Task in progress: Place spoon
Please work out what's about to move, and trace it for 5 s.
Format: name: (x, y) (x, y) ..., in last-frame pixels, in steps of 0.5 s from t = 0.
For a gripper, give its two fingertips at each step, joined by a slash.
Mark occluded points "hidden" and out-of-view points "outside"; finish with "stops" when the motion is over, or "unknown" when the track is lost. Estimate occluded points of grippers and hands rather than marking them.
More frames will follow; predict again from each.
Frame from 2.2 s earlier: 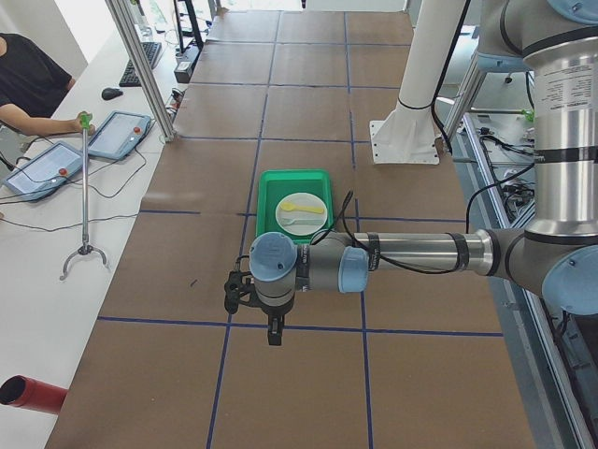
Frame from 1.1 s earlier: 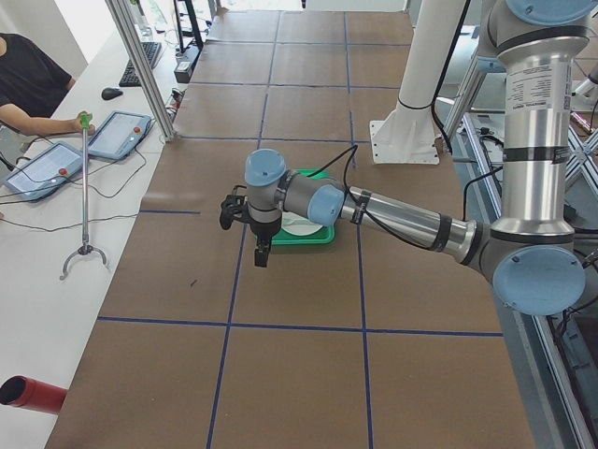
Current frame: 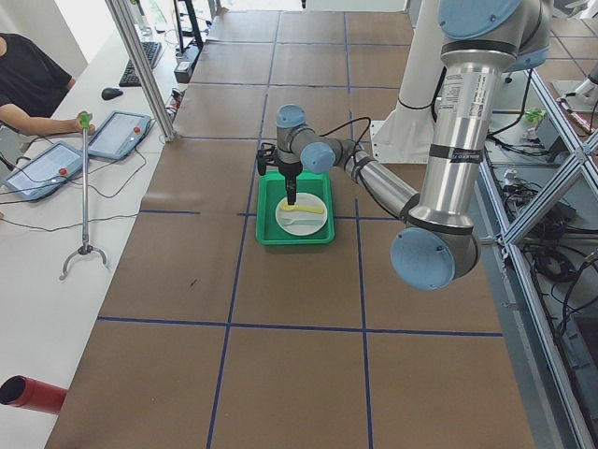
yellow plastic spoon: (302, 208) (302, 208) (302, 208) (302, 208) (302, 208) (302, 208) (298, 200) (294, 190) (291, 182) (292, 179) (295, 178)
black robot gripper: (292, 205)/(292, 200) (296, 210)/(296, 205) (298, 213)/(298, 207) (299, 215)/(299, 208) (299, 214)/(299, 208) (300, 212)/(300, 208) (297, 203)/(297, 200) (293, 193)/(293, 189) (290, 184)/(290, 181) (292, 182)/(292, 178) (295, 181)/(295, 177)

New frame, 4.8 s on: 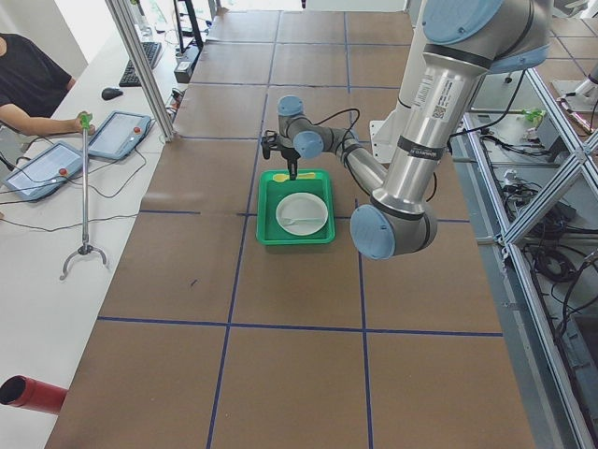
black robot gripper: (293, 180)/(293, 176) (297, 184)/(297, 180) (297, 185)/(297, 179) (287, 185)/(287, 180) (260, 206)/(258, 202) (235, 230)/(232, 225) (257, 303)/(255, 297) (267, 328)/(266, 322) (276, 350)/(276, 343) stops

